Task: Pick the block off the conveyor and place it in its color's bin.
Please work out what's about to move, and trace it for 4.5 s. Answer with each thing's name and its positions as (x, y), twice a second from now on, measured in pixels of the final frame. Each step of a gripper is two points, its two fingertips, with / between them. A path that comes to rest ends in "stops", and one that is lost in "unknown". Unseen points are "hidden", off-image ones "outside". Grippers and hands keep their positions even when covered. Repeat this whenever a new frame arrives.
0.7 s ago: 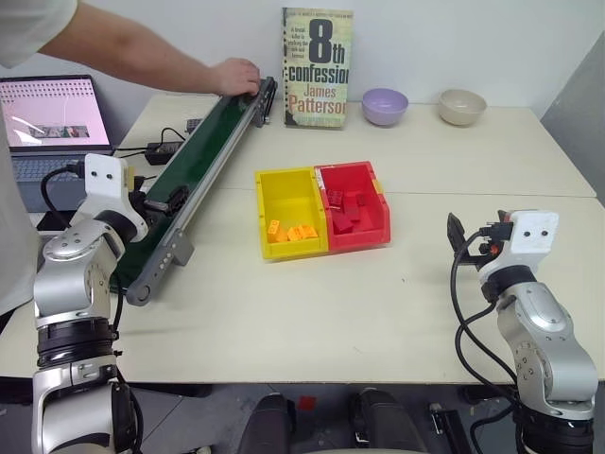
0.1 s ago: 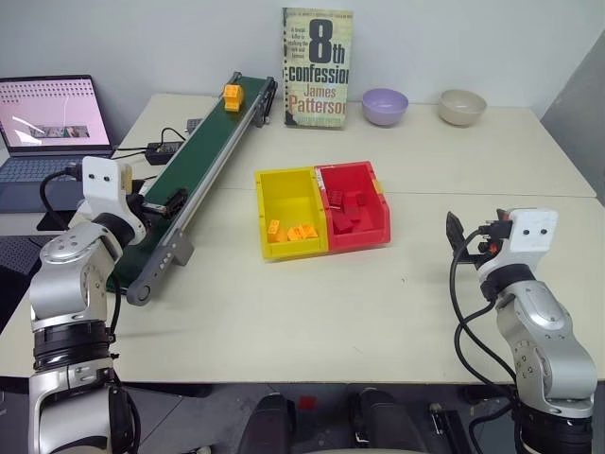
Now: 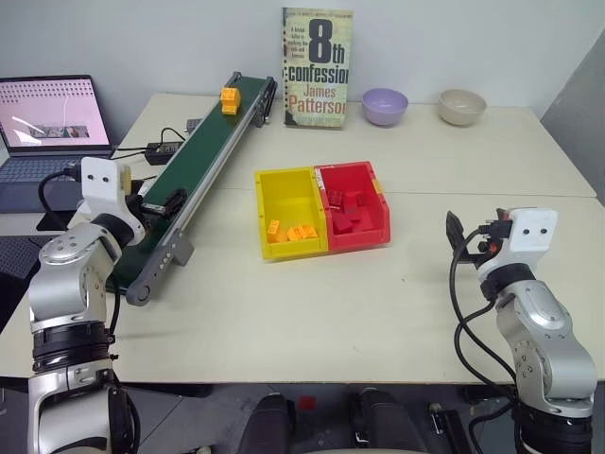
yellow-orange toy block: (230, 100) (217, 118) (204, 136) (187, 158) (168, 183) (160, 194) (196, 176) (277, 177) (276, 195) (276, 205)
left gripper: (183, 191)/(133, 181) (181, 189)/(132, 180) (181, 187)/(132, 180) (188, 188)/(138, 180) (187, 187)/(142, 180) (180, 183)/(154, 180) (216, 169)/(195, 161) (301, 174)/(288, 165) (288, 179)/(267, 159) (280, 183)/(254, 155)
right gripper: (449, 211)/(498, 208) (402, 221)/(440, 201) (361, 231)/(389, 196) (349, 238)/(373, 197) (349, 236)/(374, 196) (349, 227)/(377, 190) (356, 225)/(387, 190) (359, 245)/(392, 210) (365, 247)/(397, 212) (368, 249)/(400, 214)

